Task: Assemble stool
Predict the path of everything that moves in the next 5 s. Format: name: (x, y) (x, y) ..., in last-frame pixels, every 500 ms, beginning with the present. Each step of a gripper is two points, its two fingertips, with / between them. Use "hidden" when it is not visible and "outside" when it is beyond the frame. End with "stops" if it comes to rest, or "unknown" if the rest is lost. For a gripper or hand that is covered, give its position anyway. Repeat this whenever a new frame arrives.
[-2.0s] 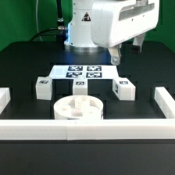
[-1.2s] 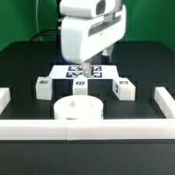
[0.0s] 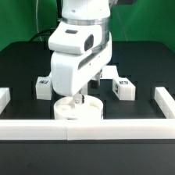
round white stool seat: (78, 110) (78, 110) (78, 109) (86, 109) (113, 109) (132, 111) (137, 111) stops
gripper: (80, 104)/(93, 90) (78, 112)/(90, 98) (81, 109)/(87, 101) (85, 109)/(91, 101) (115, 108)/(120, 101) (136, 111)/(139, 103) (140, 111)/(144, 103) (137, 113)/(145, 99) (139, 98)/(147, 84) (118, 82)/(128, 71) (113, 82)/(132, 74)

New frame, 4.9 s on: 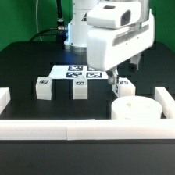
white stool leg with tags: (124, 88) (124, 88) (124, 88) (124, 88) (124, 88) hidden hidden hidden (132, 73) (136, 68) (139, 63)
gripper: (116, 82)/(131, 72) (111, 83)/(137, 77) (113, 83)/(142, 81) (113, 83)/(142, 81) (114, 82)/(142, 80) (114, 85)/(141, 82) (116, 88)/(138, 85) (121, 87)/(134, 85) (124, 66)/(138, 63) (128, 71)/(143, 68) (130, 57)/(147, 54)

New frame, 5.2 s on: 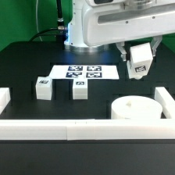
white stool leg with tags: (140, 61) (144, 65) (146, 72) (151, 76) (157, 81) (156, 82) (153, 84) (155, 87) (156, 91) (157, 92) (158, 93)
gripper: (130, 59)/(147, 56) (133, 60)/(150, 58) (137, 69)/(154, 67) (139, 71)/(155, 69) (147, 77)/(161, 75) (146, 79)/(160, 77) (142, 81)/(157, 79) (145, 83)/(159, 82) (145, 87)/(158, 85) (147, 88)/(161, 86) (142, 84)/(168, 80)

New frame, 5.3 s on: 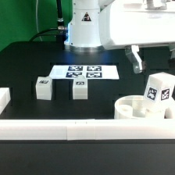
gripper: (144, 74)/(171, 71) (144, 73)/(171, 69) (152, 77)/outside (155, 77)/outside (159, 81)/(170, 70) (161, 85)/(156, 73) (165, 87)/(147, 77) (169, 88)/(142, 79) (160, 87)/(147, 82) (155, 88)/(148, 82) (151, 88)/(155, 83)

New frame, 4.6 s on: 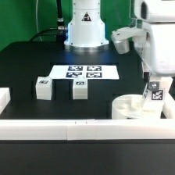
round white stool seat: (137, 109) (138, 110) (139, 110) (140, 110) (142, 110) (143, 110) (143, 110) (142, 109) stops
gripper: (153, 88)/(148, 82) (151, 88)/(156, 83) (147, 87)/(159, 83) (150, 86)/(167, 83) (149, 85)/(168, 84) (153, 83)/(168, 83) (157, 82)/(166, 84) (153, 77)/(171, 77) (151, 69)/outside (151, 69)/outside (151, 73)/outside

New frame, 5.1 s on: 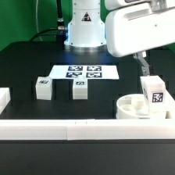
white stool leg with tags: (154, 95) (154, 95) (154, 95) (154, 95) (154, 95) (155, 95) (156, 96) (158, 96) (159, 95) stops
gripper: (152, 74)/outside (154, 75)/outside (160, 83)/(166, 73) (160, 85)/(155, 76) (165, 92)/(151, 82) (160, 90)/(153, 85) (157, 90)/(158, 85) (154, 91)/(164, 86) (152, 90)/(168, 87) (153, 89)/(172, 88) (155, 87)/(171, 89)

